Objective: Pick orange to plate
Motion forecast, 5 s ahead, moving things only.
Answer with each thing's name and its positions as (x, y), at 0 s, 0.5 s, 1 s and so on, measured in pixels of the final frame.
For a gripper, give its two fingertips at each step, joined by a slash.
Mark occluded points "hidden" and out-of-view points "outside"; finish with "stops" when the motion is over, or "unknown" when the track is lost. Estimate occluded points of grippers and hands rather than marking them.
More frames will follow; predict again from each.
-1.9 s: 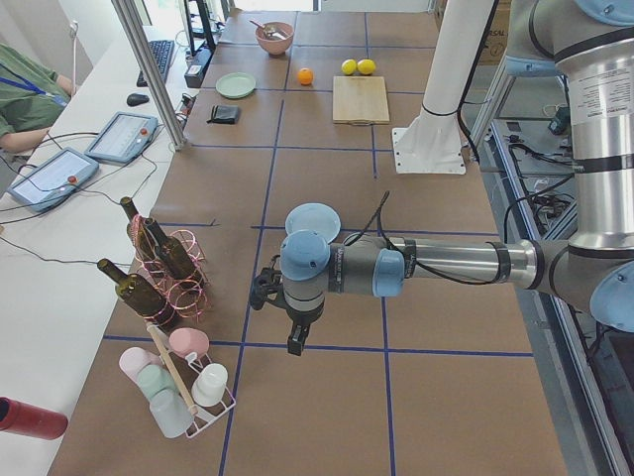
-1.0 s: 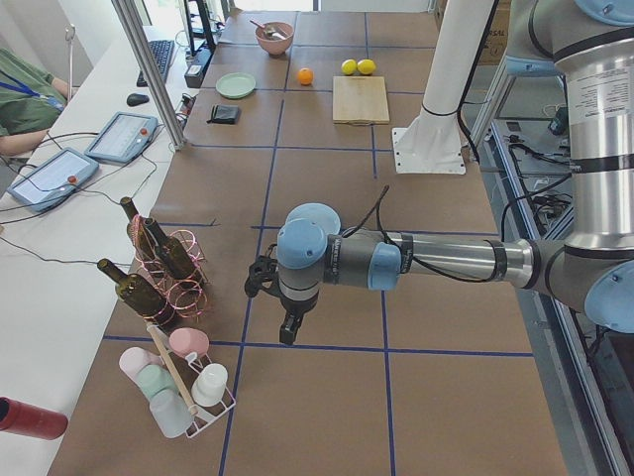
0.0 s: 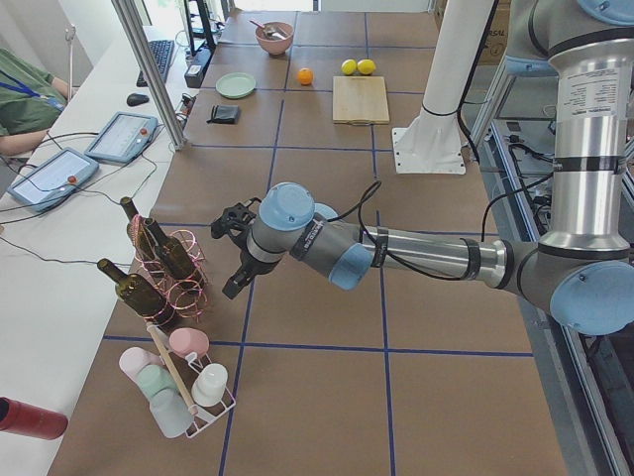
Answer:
light blue plate: (313, 223) (313, 223) (313, 223) (313, 223) (312, 222) (310, 221) (304, 188) (298, 162) (292, 144) stops
robot's left gripper: (242, 273)/(269, 252) (270, 259)/(286, 235) (292, 256)/(296, 237) (307, 254)/(307, 239) (309, 254)/(310, 240) (309, 244)/(309, 244) (305, 208)/(305, 208) (286, 168)/(286, 167) (285, 157)/(285, 156) (290, 158)/(290, 158) (292, 162)/(294, 155)

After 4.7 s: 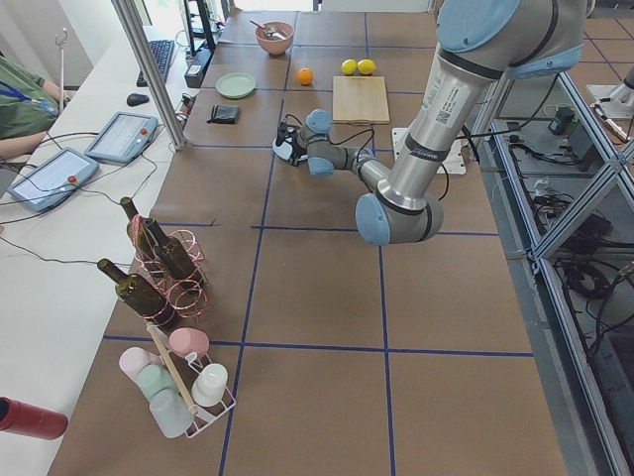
robot's left gripper: (291, 159)/(291, 158) (292, 163)/(295, 153) (280, 160)/(289, 142) (265, 181)/(280, 162) (270, 261)/(281, 233) (285, 333)/(297, 300) (294, 355)/(303, 320) stops
robot's right gripper: (321, 11)/(317, 3) (321, 11)/(317, 3) (320, 11)/(316, 4) (317, 10)/(311, 4) (313, 18)/(306, 13) (307, 31)/(300, 25) (306, 54)/(301, 45) (306, 76)/(300, 66) (306, 82)/(301, 73) (308, 87)/(303, 77) (309, 89)/(304, 80)

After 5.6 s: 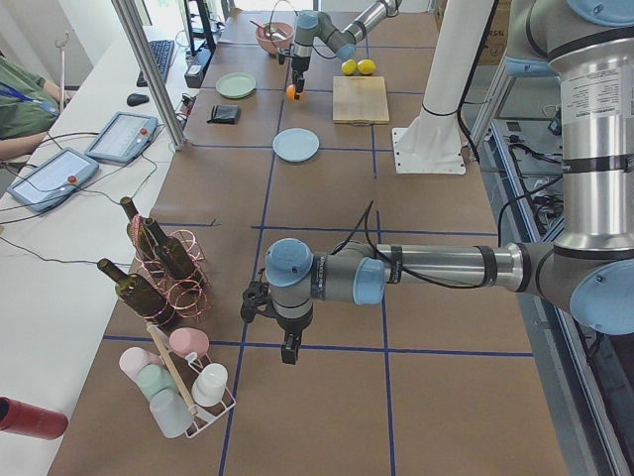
orange: (294, 92) (295, 112) (297, 132) (297, 142) stops
robot's left gripper: (293, 357)/(302, 322) (292, 356)/(301, 321) (293, 356)/(301, 321) (293, 356)/(302, 321) (293, 356)/(302, 321) (294, 355)/(302, 320) (296, 342)/(304, 307) (294, 335)/(303, 301) stops
robot's right gripper: (298, 103)/(295, 95) (293, 132)/(294, 122) (297, 149)/(298, 138) (297, 153)/(299, 142) (290, 146)/(292, 132) (277, 102)/(276, 90) (277, 58)/(271, 47) (300, 29)/(295, 19) (314, 23)/(311, 14) (317, 17)/(315, 8) (324, 20)/(322, 11)

